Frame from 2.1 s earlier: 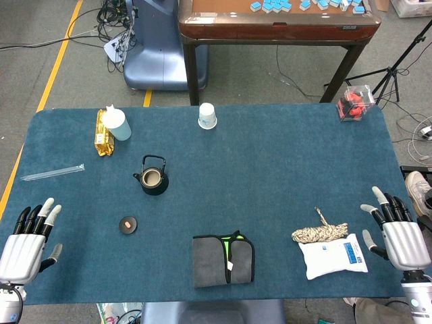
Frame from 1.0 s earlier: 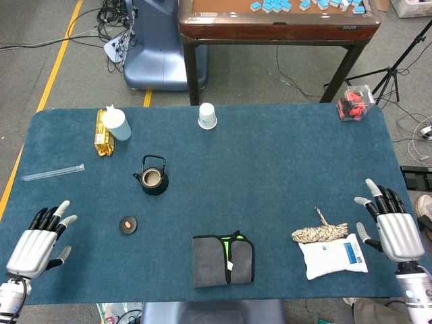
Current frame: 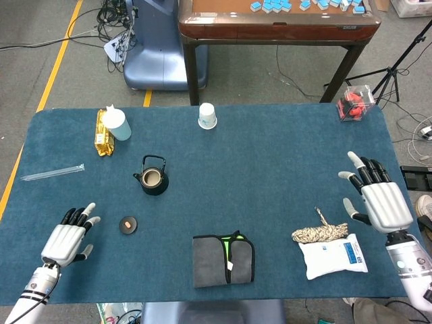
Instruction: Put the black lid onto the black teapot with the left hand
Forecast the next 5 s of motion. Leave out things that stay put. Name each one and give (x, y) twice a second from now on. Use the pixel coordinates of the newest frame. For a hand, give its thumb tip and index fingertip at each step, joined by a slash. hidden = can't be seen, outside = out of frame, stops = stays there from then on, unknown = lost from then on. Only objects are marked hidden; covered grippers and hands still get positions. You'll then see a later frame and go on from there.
left robot hand: (91, 246)/(99, 219) (100, 246)/(109, 219) (105, 246)/(115, 218) (115, 243)/(128, 216) (122, 239)/(135, 213) (124, 237)/(138, 212) (123, 237)/(137, 212) (122, 236)/(136, 211) stops

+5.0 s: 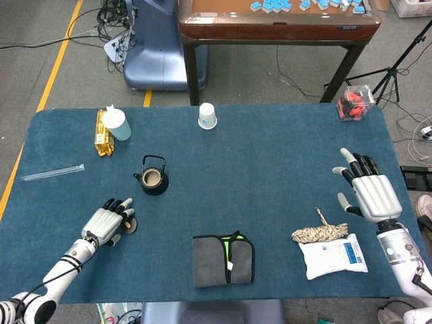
black teapot lid: (128, 225) (128, 225) (128, 225) (128, 225) (127, 228) (127, 229) (126, 230) (128, 231) (129, 232) (131, 231) (138, 223)
left robot hand: (119, 236)/(133, 211) (117, 238)/(131, 212) (117, 238)/(131, 213) (118, 238)/(131, 214) (119, 239)/(132, 216) (119, 240)/(131, 218) (120, 240)/(131, 219) (122, 241)/(132, 220) (122, 242)/(133, 221) (125, 241)/(136, 218) (131, 233)/(143, 210)

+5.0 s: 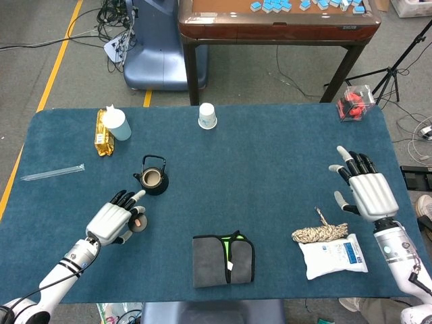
black teapot lid: (138, 223) (148, 212) (158, 202) (167, 192) (171, 183) (170, 178) (163, 173) (154, 168) (147, 172) (148, 174) (150, 175)
left robot hand: (131, 233)/(143, 210) (141, 222)/(154, 199) (150, 212)/(164, 190) (159, 200)/(173, 180) (163, 192)/(178, 172) (162, 187)/(176, 167) (155, 181)/(169, 162) (146, 176)/(160, 158) (139, 180)/(154, 161) (140, 182)/(154, 163) (142, 183)/(156, 164)
right robot hand: (337, 193)/(331, 167) (339, 191)/(333, 166) (340, 185)/(335, 160) (341, 179)/(337, 155) (344, 176)/(340, 152) (346, 176)/(344, 151) (347, 178)/(345, 152) (343, 179)/(341, 153) (335, 180)/(333, 154) stops

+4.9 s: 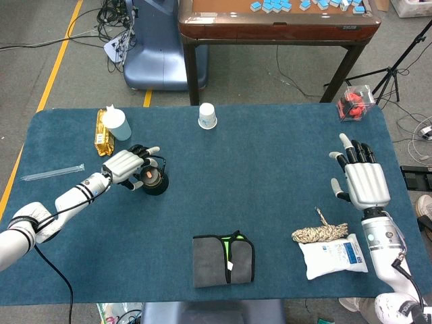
left robot hand: (142, 183)/(156, 164) (144, 184)/(159, 166) (146, 184)/(161, 165) (146, 185)/(161, 166) (140, 188)/(156, 168) (135, 193)/(149, 173) (135, 198)/(149, 179) (138, 201)/(152, 182) (138, 202)/(151, 183) (125, 205)/(138, 183) (94, 212)/(104, 186)
right robot hand: (333, 180)/(331, 155) (335, 180)/(332, 155) (337, 180)/(334, 155) (337, 180)/(335, 155) (336, 181)/(334, 156) (335, 182)/(332, 157) (334, 185)/(330, 160) (336, 186)/(333, 160) (340, 186)/(337, 161) (345, 191)/(342, 165) (353, 208)/(349, 182)

